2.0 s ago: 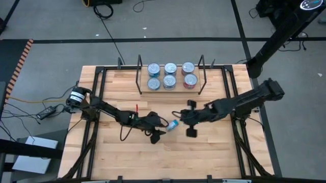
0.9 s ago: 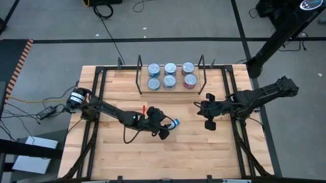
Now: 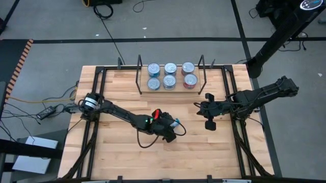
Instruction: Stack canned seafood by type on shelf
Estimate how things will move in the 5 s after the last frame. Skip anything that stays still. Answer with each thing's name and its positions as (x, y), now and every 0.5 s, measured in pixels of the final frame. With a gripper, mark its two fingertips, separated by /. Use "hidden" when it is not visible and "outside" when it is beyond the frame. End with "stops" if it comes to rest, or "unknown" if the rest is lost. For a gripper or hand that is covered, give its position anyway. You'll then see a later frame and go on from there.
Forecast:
robot's left gripper: (170, 118)/(174, 127) (172, 119)/(175, 125) (171, 110)/(173, 115) (156, 87)/(158, 91) (156, 84)/(158, 88) (159, 81)/(160, 85) (157, 81)/(158, 86) (157, 83)/(158, 90) (156, 83)/(157, 87) (158, 84)/(159, 85) (159, 84)/(160, 85)
robot's right gripper: (197, 114)/(197, 114) (197, 114)/(197, 114) (196, 112)/(196, 112) (193, 109)/(193, 108) (193, 105)/(193, 104) stops

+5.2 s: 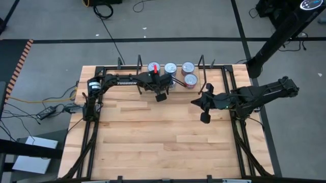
light blue seafood can: hidden (130, 82) (130, 82) (130, 82) (130, 82) (130, 82) (130, 82) (130, 82) (130, 82) (130, 82) (123, 85)
robot's left gripper: (160, 85)/(160, 86) (162, 82)/(162, 83) (159, 83)/(159, 83) (157, 91)/(157, 91) (158, 86)/(158, 86) (161, 82)/(161, 82) (156, 70)/(156, 71) (137, 63)/(137, 63) (133, 77)/(133, 77) (127, 84)/(127, 84) (122, 92)/(122, 92)
robot's right gripper: (191, 103)/(191, 102) (191, 103)/(191, 102) (191, 104)/(191, 103) (191, 103)/(191, 103) (190, 103)/(190, 103) (190, 103)/(190, 103) (190, 104)/(190, 103) (189, 101)/(189, 101) (188, 97)/(188, 97) stops

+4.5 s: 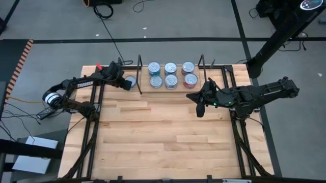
light blue seafood can: (130, 82) (123, 85) (117, 84) (114, 81) (113, 79) (112, 78) (113, 78) (114, 78) (113, 77) (111, 76) (110, 76)
robot's left gripper: (127, 84)/(127, 84) (122, 92)/(122, 92) (124, 94)/(124, 94) (122, 80)/(123, 83) (121, 76)/(120, 84) (113, 76)/(110, 83) (117, 74)/(113, 81) (117, 76)/(114, 83) (115, 76)/(111, 82) stops
robot's right gripper: (187, 95)/(187, 95) (186, 96)/(187, 95) (186, 97)/(186, 97) (186, 98)/(186, 97) (186, 99)/(186, 98) (185, 105)/(185, 105) stops

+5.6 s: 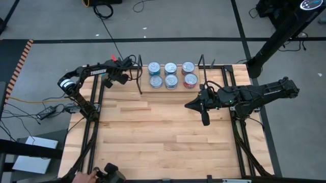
light blue seafood can: (108, 76) (108, 77) (111, 93) (127, 107) (142, 115) (151, 98) (159, 80) (157, 75) stops
robot's left gripper: (113, 75)/(113, 75) (113, 77)/(113, 77) (115, 89)/(115, 89) (121, 105)/(121, 105) (145, 109)/(145, 109) (158, 86)/(158, 86) (155, 75)/(155, 75) (153, 67)/(153, 67) (156, 68)/(156, 68) stops

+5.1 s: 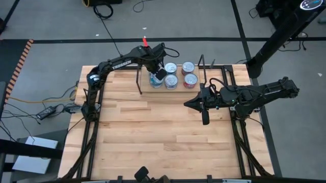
robot's left gripper: (156, 70)/(156, 70) (156, 70)/(156, 70) (156, 72)/(156, 72) (155, 71)/(156, 72) (160, 71)/(160, 72) (158, 77)/(158, 77) (158, 80)/(158, 80) (154, 81)/(154, 81) (159, 76)/(159, 76) (164, 79)/(164, 79) (161, 82)/(161, 82)

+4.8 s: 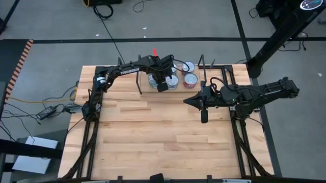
robot's left gripper: (163, 81)/(163, 81) (163, 82)/(163, 82) (183, 81)/(183, 81) (192, 91)/(192, 91) (184, 96)/(184, 96) (158, 100)/(158, 100) (144, 100)/(144, 100) (134, 100)/(134, 100) (130, 97)/(130, 97) (126, 92)/(126, 92) (124, 87)/(124, 87)
robot's right gripper: (184, 101)/(184, 101) (184, 101)/(184, 101) (190, 98)/(190, 98) (197, 97)/(197, 97) (194, 98)/(194, 98) (192, 97)/(192, 97) (194, 97)/(194, 97) (195, 97)/(195, 97) (198, 101)/(198, 101) (200, 95)/(200, 95) (205, 93)/(205, 93)

